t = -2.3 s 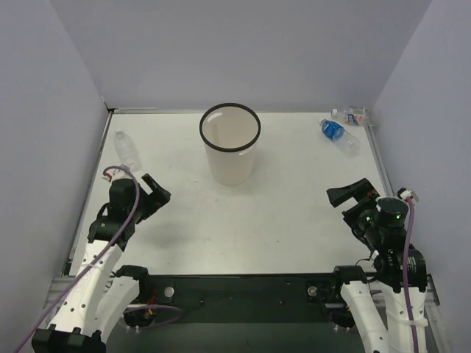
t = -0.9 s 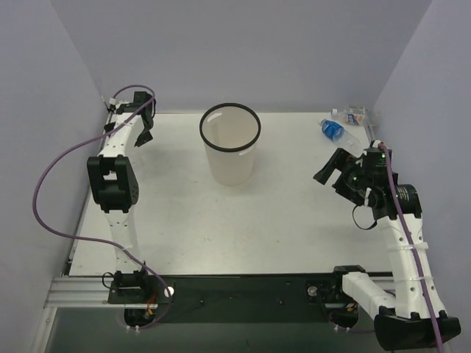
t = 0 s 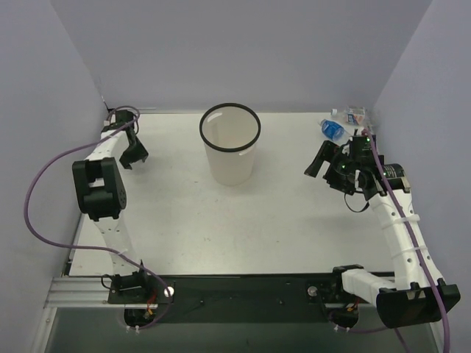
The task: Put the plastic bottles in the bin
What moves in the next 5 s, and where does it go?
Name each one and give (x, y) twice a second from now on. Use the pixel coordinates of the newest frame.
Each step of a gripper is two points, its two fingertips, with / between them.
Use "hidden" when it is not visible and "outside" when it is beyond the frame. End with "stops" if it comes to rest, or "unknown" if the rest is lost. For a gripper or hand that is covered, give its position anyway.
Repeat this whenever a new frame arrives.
clear unlabeled plastic bottle: hidden (194, 85) (219, 91) (232, 125) (231, 152) hidden hidden hidden hidden hidden hidden
plastic bottle with blue label: (340, 137) (340, 137) (340, 137) (340, 137) (340, 137) (340, 137) (340, 137) (337, 135) (325, 136) (299, 114) (261, 122)
robot's left gripper: (131, 169)/(143, 162) (162, 128)/(176, 122) (208, 119)/(221, 120) (213, 121)/(236, 124) (190, 118)/(215, 117) (190, 125)/(212, 119) (192, 119)/(213, 114) (190, 117)/(212, 111) (191, 125)/(212, 119) (185, 127)/(207, 121) (188, 120)/(210, 117)
robot's right gripper: (306, 173)/(329, 184) (305, 174)/(327, 184) (303, 174)/(325, 184) (303, 174)/(325, 184) (305, 158)/(328, 168) (319, 125)/(340, 138) (332, 123)/(354, 127) (334, 133)/(354, 137) (319, 151)/(331, 154) (290, 126)/(302, 129) (260, 135)/(268, 144)

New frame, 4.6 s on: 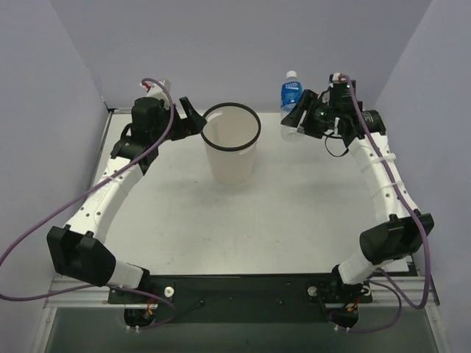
plastic bottle with blue label: (291, 107) (251, 126) (237, 131) (235, 136) (232, 144) stops
clear bottle with white and orange label: hidden (353, 116) (353, 116) (353, 116) (353, 116) hidden (353, 116) (353, 116) (351, 115) (339, 114) (313, 98)
robot's left gripper: (184, 126)/(206, 120) (191, 113)/(212, 112) (198, 112)/(217, 112) (201, 114)/(219, 115) (198, 117)/(217, 116) (189, 116)/(209, 113) (177, 116)/(196, 111) (181, 120)/(200, 114) stops
robot's right gripper: (285, 123)/(296, 128) (245, 139)/(254, 148) (230, 128)/(236, 141) (224, 115)/(230, 143) (256, 95)/(258, 120) (299, 101)/(304, 124) (335, 103)/(337, 124) (354, 107)/(353, 128) (356, 104)/(354, 122) (344, 112)/(345, 123) (314, 93)/(319, 103)

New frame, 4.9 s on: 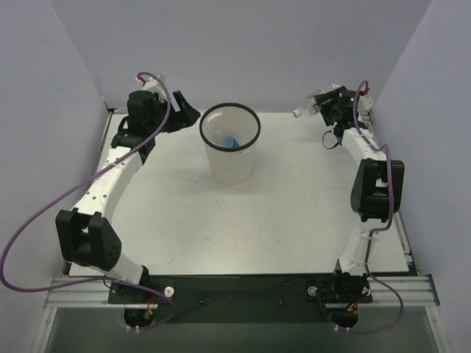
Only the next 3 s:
clear bottle with white and orange label: (318, 101) (289, 82) (254, 87) (243, 120) (238, 135) stops
robot's left gripper: (181, 119)/(200, 113) (183, 122)/(201, 114) (180, 126)/(198, 117) (178, 127)/(196, 119) (175, 140)/(193, 132) (170, 177)/(187, 170) (171, 210)/(187, 202)
robot's right gripper: (319, 98)/(323, 108) (285, 83)/(296, 89) (252, 92)/(266, 90) (233, 102)/(258, 98) (249, 110)/(276, 107) (295, 167)/(322, 171) (310, 208)/(335, 218)

